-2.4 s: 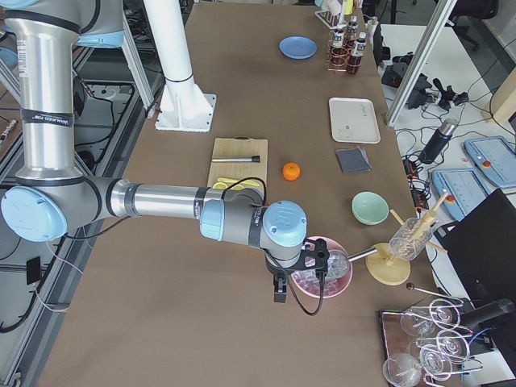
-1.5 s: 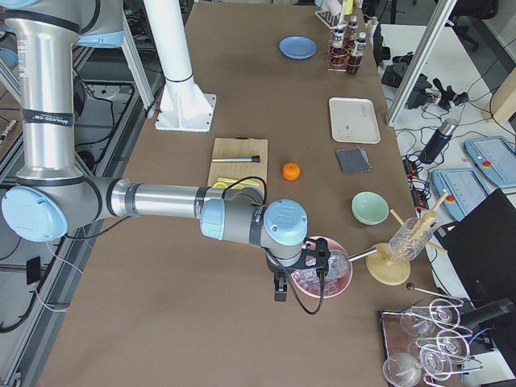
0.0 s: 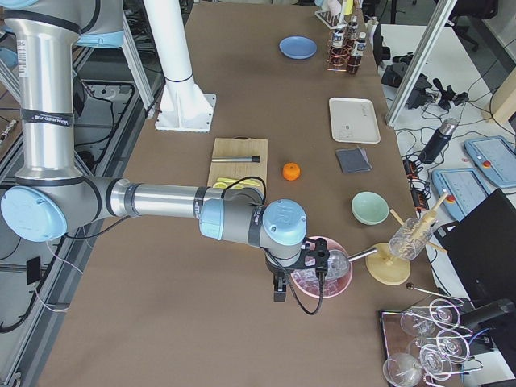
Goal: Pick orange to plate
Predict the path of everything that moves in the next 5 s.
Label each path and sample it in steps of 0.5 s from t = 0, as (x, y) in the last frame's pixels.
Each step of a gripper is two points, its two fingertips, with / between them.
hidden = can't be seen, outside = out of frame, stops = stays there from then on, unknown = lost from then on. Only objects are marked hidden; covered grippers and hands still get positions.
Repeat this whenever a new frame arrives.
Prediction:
robot's left gripper: outside outside outside outside outside outside outside outside outside outside/(296, 4) (300, 18)/(297, 24)
robot's right gripper: (281, 261)/(280, 293) (281, 261)/(280, 293) (281, 261)/(280, 292) (282, 260)/(280, 292) (282, 260)/(281, 291) (282, 259)/(281, 291) (282, 259)/(281, 291) (283, 258)/(282, 290) (285, 256)/(284, 288) (288, 251)/(287, 283) (289, 249)/(288, 280)

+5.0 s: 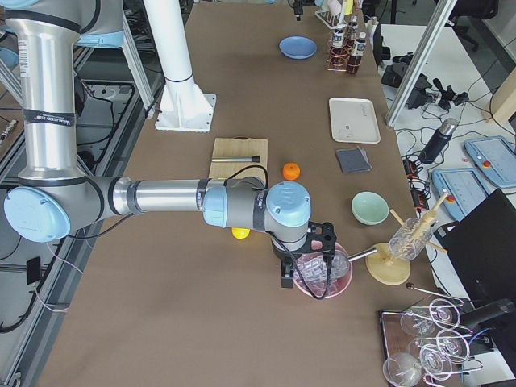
blue plate: (298, 48) (298, 48) (296, 48) (292, 49) (289, 49) (292, 48) (295, 48) (291, 66) (285, 88) (281, 106) (281, 113)
robot's left gripper: (300, 19)/(297, 25) (297, 34)/(294, 40) (295, 38)/(292, 43) (293, 40)/(292, 44) (292, 42)/(291, 43) (297, 33)/(297, 33) (297, 36)/(297, 36) (289, 56)/(289, 56) (283, 77)/(283, 78) (277, 95)/(277, 95) (280, 95)/(281, 98)
robot's right gripper: (289, 249)/(288, 280) (289, 246)/(289, 277) (289, 246)/(288, 277) (288, 247)/(287, 278) (288, 245)/(288, 277) (296, 238)/(296, 269) (311, 209)/(311, 237) (320, 182)/(318, 205) (318, 164)/(317, 184) (312, 160)/(310, 179) (305, 157)/(304, 175)

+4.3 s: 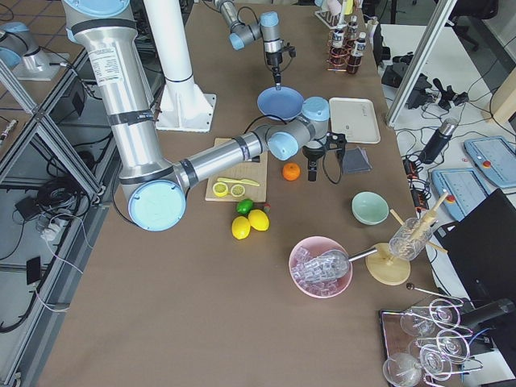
blue plate: (281, 103) (281, 110) (281, 115) stops
orange: (291, 171) (291, 171) (291, 171) (291, 171) (291, 170) (291, 169) (296, 149) (296, 130) (284, 115) (281, 116) (279, 114)
robot's left gripper: (278, 90)/(278, 91) (278, 97)/(279, 99) (283, 90)/(286, 95) (285, 87)/(288, 93) (286, 87)/(289, 92) (286, 87)/(289, 92) (291, 81)/(293, 86) (303, 61)/(302, 68) (314, 30)/(311, 39) (316, 12)/(313, 21) (316, 10)/(314, 19)
robot's right gripper: (313, 161)/(312, 181) (308, 157)/(306, 176) (301, 157)/(300, 174) (298, 163)/(298, 179) (295, 166)/(294, 181) (294, 164)/(294, 178) (303, 146)/(302, 158) (298, 120)/(296, 132) (285, 110)/(284, 120) stops

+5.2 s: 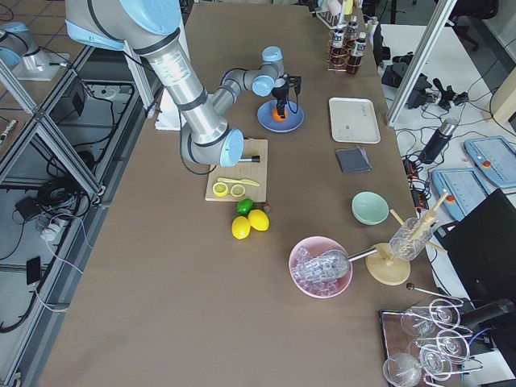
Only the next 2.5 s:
robot's left gripper: (315, 10)/(313, 19) (310, 11)/(308, 19) (304, 3)/(300, 12) outside outside outside
robot's right gripper: (284, 106)/(283, 119) (295, 97)/(293, 111) (303, 133)/(305, 150) (301, 213)/(306, 240) (277, 269)/(276, 303) (275, 272)/(273, 306)

